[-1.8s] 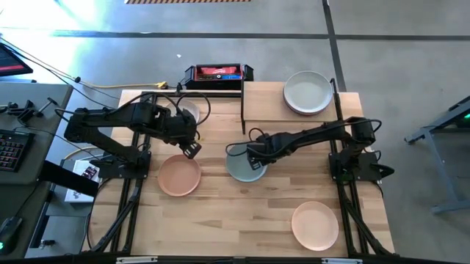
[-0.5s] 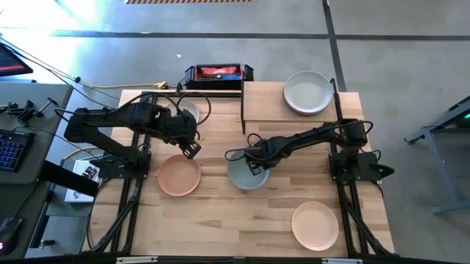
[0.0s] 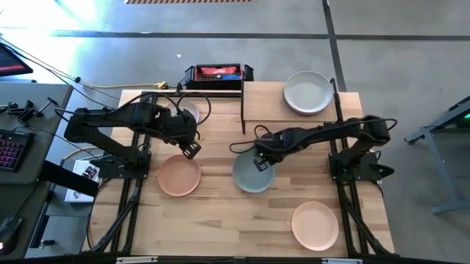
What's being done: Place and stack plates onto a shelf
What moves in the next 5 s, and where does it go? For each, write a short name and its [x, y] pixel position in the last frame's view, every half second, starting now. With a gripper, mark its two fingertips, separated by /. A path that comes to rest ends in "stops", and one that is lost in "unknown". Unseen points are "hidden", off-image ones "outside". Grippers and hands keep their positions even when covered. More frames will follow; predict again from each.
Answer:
teal plate: [253, 172] [256, 147] [259, 123] [261, 103] [263, 100] [267, 101] [269, 102] [266, 101] stops
robot's right gripper: [269, 159]/[269, 159] [272, 150]/[272, 150] [282, 121]/[282, 121] [283, 97]/[283, 97] [284, 95]/[284, 95] [288, 97]/[288, 97] [291, 96]/[291, 96] [284, 95]/[284, 95] [282, 94]/[282, 94] [282, 94]/[283, 93] [279, 95]/[281, 95]

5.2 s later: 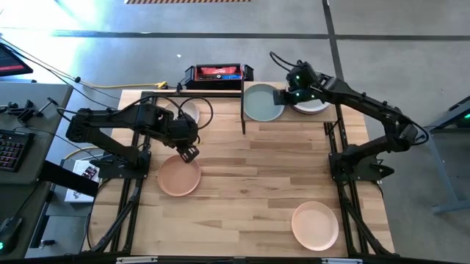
terracotta plate: [179, 175] [179, 175] [179, 175] [179, 175] [179, 175] [182, 174] [193, 167] [206, 160] [222, 150] [234, 143] [229, 144]
robot's left gripper: [187, 141]/[190, 145] [187, 161]/[191, 164] [190, 176]/[194, 179] [192, 186]/[195, 188] [190, 191]/[193, 194] [191, 192]/[193, 194] [195, 192]/[195, 192] [208, 178]/[208, 178] [219, 168]/[219, 168] [218, 161]/[218, 161] [213, 162]/[213, 162]
robot's right gripper: [275, 100]/[277, 99] [270, 122]/[272, 121] [269, 123]/[271, 122] [270, 122]/[272, 121] [270, 123]/[272, 122] [270, 123]/[272, 122] [270, 123]/[272, 122] [268, 122]/[270, 121] [265, 127]/[267, 126] [256, 127]/[258, 125] [252, 134]/[255, 132]

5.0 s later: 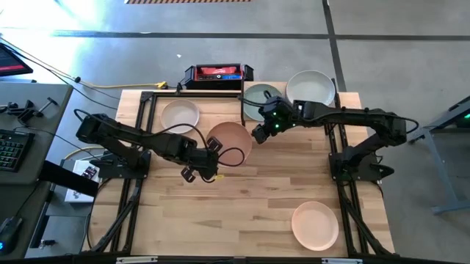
terracotta plate: [229, 144] [228, 144] [229, 143] [230, 142] [232, 142] [234, 142] [236, 143] [244, 121] [261, 94] [265, 97] [266, 99]
robot's left gripper: [213, 162]/[213, 162] [212, 162]/[212, 162] [215, 162]/[215, 162] [218, 161]/[218, 161] [220, 159]/[219, 161] [220, 159]/[219, 164] [221, 152]/[221, 158] [211, 144]/[211, 150] stops
robot's right gripper: [252, 134]/[255, 132] [248, 140]/[252, 137] [248, 138]/[250, 137] [249, 137]/[249, 137] [251, 136]/[251, 136] [251, 136]/[251, 136] [253, 132]/[253, 132] [264, 108]/[264, 108] [285, 86]/[285, 86] [287, 87]/[287, 87] [284, 91]/[284, 91]

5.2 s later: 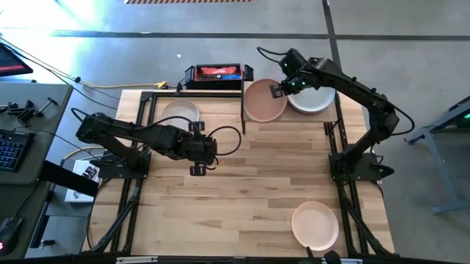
robot's left gripper: [209, 144]/[210, 150] [209, 144]/[210, 150] [209, 144]/[210, 150] [209, 144]/[210, 150] [209, 144]/[210, 150] [209, 144]/[210, 150] [207, 144]/[208, 150] [201, 144]/[202, 149] stops
robot's right gripper: [283, 90]/[283, 90] [283, 91]/[284, 91] [279, 95]/[282, 94] [263, 121]/[265, 119] [256, 128]/[259, 126] [259, 119]/[263, 117] [272, 131]/[275, 129] [285, 154]/[287, 150] [292, 176]/[293, 171] [297, 193]/[297, 188] [300, 208]/[299, 203]

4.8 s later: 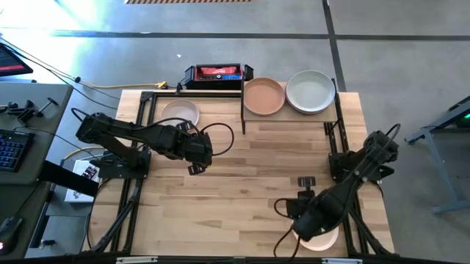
pale pink plate: [315, 226] [315, 226] [315, 226] [315, 227] [315, 227] [309, 226] [297, 214] [283, 188] [266, 141] [263, 97] [265, 83]
robot's right gripper: [300, 205]/[300, 200] [309, 202]/[308, 198] [310, 205]/[309, 201] [312, 205]/[312, 201] [312, 207]/[312, 204] [309, 204]/[309, 203] [302, 197]/[302, 197] [288, 175]/[288, 175] [275, 129]/[275, 129] [282, 81]/[282, 81] [285, 78]/[285, 78]

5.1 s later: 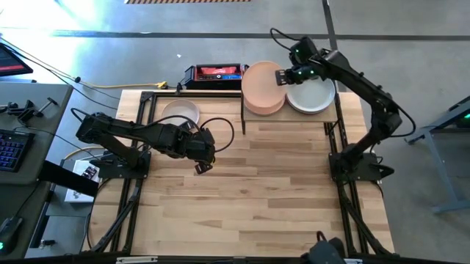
pale pink plate: [264, 84] [265, 87] [265, 89] [265, 93] stops
robot's right gripper: [284, 80]/[284, 80] [286, 83]/[286, 83] [285, 83]/[285, 83] [284, 83]/[286, 83] [282, 101]/[284, 100] [280, 105]/[282, 104] [280, 105]/[282, 104] [287, 106]/[289, 105] [288, 109]/[290, 107] [292, 106]/[295, 104] [295, 106]/[297, 105]

